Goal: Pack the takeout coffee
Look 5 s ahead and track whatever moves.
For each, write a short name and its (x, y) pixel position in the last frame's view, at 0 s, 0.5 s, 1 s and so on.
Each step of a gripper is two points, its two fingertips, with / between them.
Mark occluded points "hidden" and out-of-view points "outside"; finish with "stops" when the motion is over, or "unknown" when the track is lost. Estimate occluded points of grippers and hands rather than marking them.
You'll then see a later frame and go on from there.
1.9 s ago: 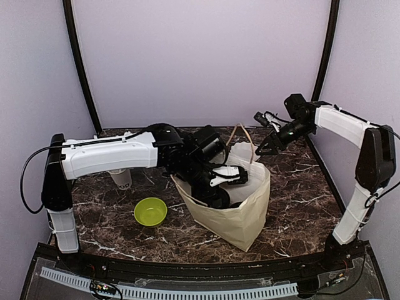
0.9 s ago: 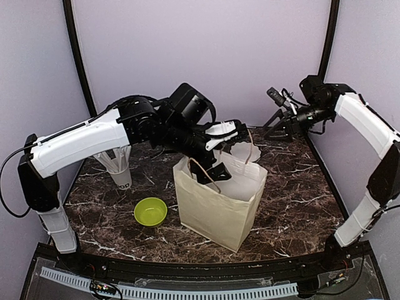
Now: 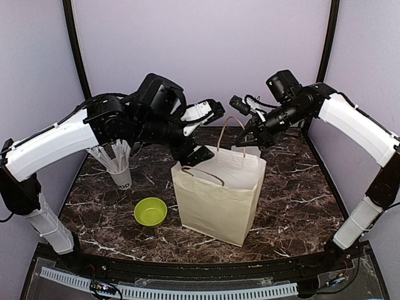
cream paper bag with handles: (219, 194) (232, 186) (236, 201) (239, 212) (233, 193) (228, 180) stops
coffee cup with black lid: hidden (210, 199) (212, 205) (214, 211) hidden hidden hidden hidden hidden hidden hidden
coffee cup with black lid: hidden (242, 196) (245, 202) (247, 208) hidden hidden hidden hidden hidden hidden hidden
white wrapped straw: (109, 161) (109, 161) (109, 161) (109, 161) (109, 161) (109, 161) (109, 161) (110, 157) (111, 146) (117, 128) (133, 95)
robot's left gripper: (197, 126)/(212, 155) (165, 99)/(187, 124) (156, 92)/(181, 114) (155, 93)/(181, 113) (128, 104)/(147, 111) (103, 125)/(119, 127) (108, 135)/(119, 137) (114, 135)/(121, 136) (113, 130)/(115, 130) (95, 99)/(95, 99) (99, 65)/(100, 65)
robot's right gripper: (236, 144)/(236, 144) (237, 146)/(237, 146) (250, 189)/(250, 188) (247, 177)/(246, 177) (241, 146)/(239, 140) (266, 133)/(262, 121) (291, 139)/(294, 132) (292, 134)/(294, 127) (292, 135)/(293, 127) (291, 131)/(293, 124) (290, 131)/(292, 125)

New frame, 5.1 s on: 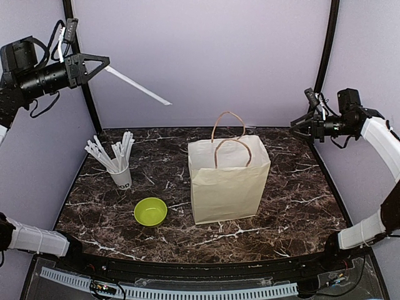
white wrapped straw: (138, 86) (183, 115) (234, 159) (236, 161) (238, 163) hidden hidden hidden hidden hidden hidden
robot's left gripper: (109, 61)/(109, 61) (150, 83)/(150, 83) (212, 127)/(212, 127) (222, 132)/(222, 132) (190, 114)/(203, 116) (114, 124)/(130, 126) (96, 137)/(109, 139) (87, 134)/(99, 134) (95, 132)/(101, 132) (95, 135)/(100, 135) (97, 134)/(97, 134)
robot's right gripper: (290, 131)/(292, 124) (290, 131)/(293, 125) (290, 132)/(293, 126) (290, 134)/(292, 128) (290, 135)/(292, 128) (290, 135)/(292, 128) (290, 135)/(293, 128) (290, 135)/(293, 129) (289, 137)/(292, 131) stops

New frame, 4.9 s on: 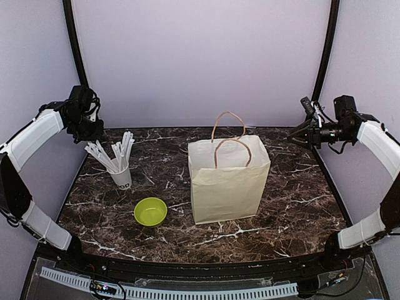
white wrapped straw: (111, 163) (104, 141) (125, 98) (172, 101) (208, 133) (187, 104) (192, 103) (216, 124) (216, 96) (233, 123) (249, 156)
robot's left gripper: (97, 136)/(98, 136) (91, 111)/(92, 111) (97, 63)/(98, 63) (137, 62)/(137, 62) (198, 105)/(199, 105) (180, 67)/(180, 67) (180, 64)/(180, 64) (193, 70)/(193, 70) (171, 34)/(171, 34) (211, 84)/(211, 84) (237, 119)/(238, 119)

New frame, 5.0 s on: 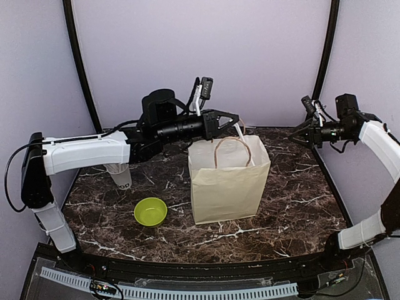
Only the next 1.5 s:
white wrapped straw: (249, 156) (249, 166) (253, 161) (256, 159)
robot's left gripper: (237, 119)/(238, 119) (240, 137)/(246, 138) (191, 80)/(211, 88) (112, 85)/(139, 90)
robot's right gripper: (289, 138)/(293, 131) (289, 138)/(293, 132) (295, 114)/(303, 105) (312, 85)/(331, 86)

